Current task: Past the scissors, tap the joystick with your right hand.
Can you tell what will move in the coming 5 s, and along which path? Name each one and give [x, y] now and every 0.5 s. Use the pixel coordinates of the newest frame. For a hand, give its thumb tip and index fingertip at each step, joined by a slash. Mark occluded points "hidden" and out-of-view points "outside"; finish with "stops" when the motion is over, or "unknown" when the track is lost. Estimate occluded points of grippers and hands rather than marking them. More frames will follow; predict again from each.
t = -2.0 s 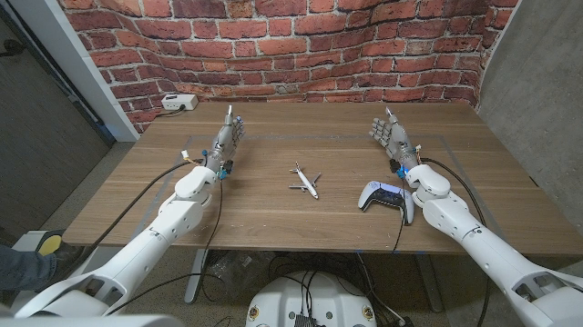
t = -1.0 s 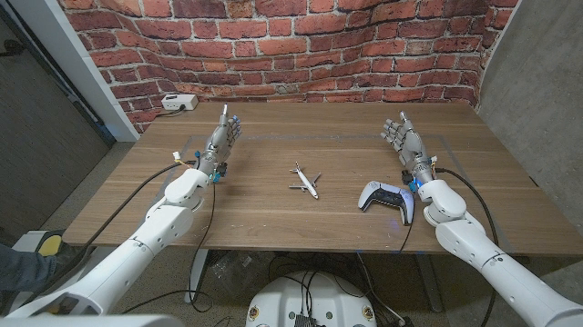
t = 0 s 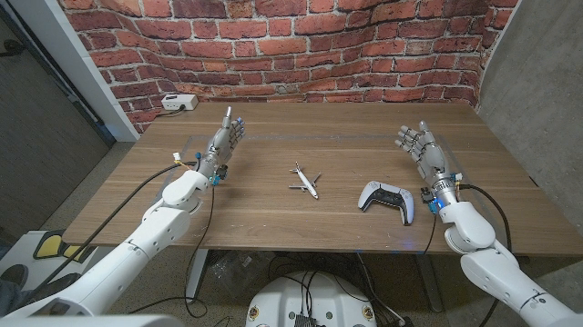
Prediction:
left hand: [230, 107]/[240, 119] [232, 109]/[241, 121] [235, 110]/[243, 121] [240, 109]/[248, 120] [247, 108]/[254, 118] [251, 105]/[258, 116] [249, 102]/[257, 113] [247, 100]/[254, 111] [245, 99]/[253, 110] [243, 98]/[251, 109] [240, 99]/[249, 110]
right hand: [422, 123]/[403, 128] [427, 128]/[407, 132] [435, 134]/[413, 136] [444, 140]/[421, 141] [451, 145]/[427, 144] [452, 153]/[435, 145] [443, 163]/[437, 147] [429, 173]/[429, 153] [414, 183]/[418, 161] [399, 192]/[407, 169] [389, 198]/[400, 175]

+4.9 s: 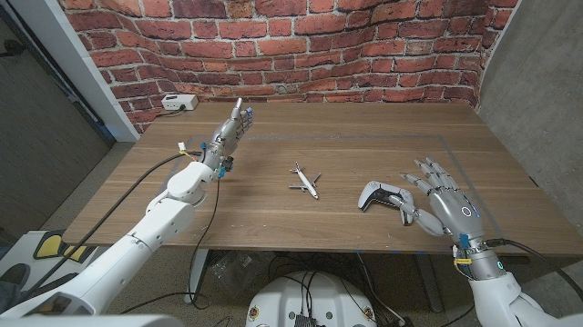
right hand: [390, 197]/[401, 174] [386, 201]/[398, 179] [385, 202]/[396, 183] [386, 204]/[397, 188] [387, 205]/[398, 191] stops

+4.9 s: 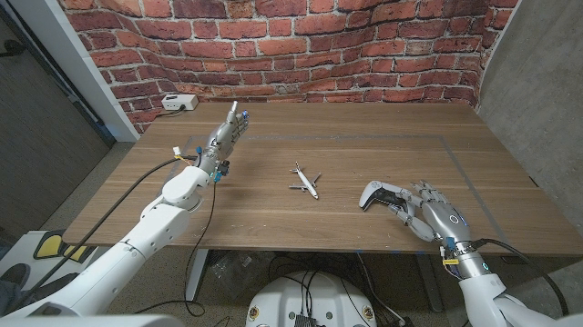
right hand: [390, 206]/[396, 193] [392, 205]/[399, 193] [393, 205]/[400, 193] [391, 205]/[399, 193] [391, 204]/[399, 192] [390, 202]/[400, 187] [388, 202]/[401, 182] [388, 200]/[402, 178] [392, 192]/[405, 171] [400, 173]/[409, 157] [414, 149]/[417, 141]

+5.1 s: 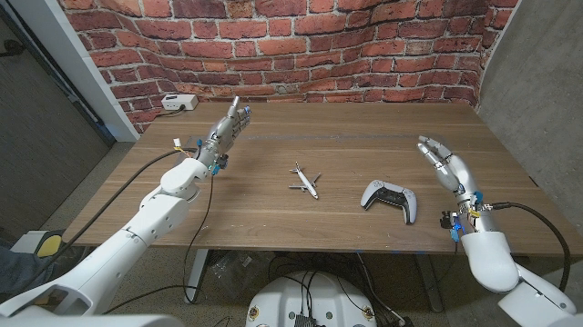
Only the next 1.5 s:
right hand: [418, 144]/[419, 137] [425, 130]/[420, 126] [424, 120]/[411, 122] [424, 114]/[406, 119]

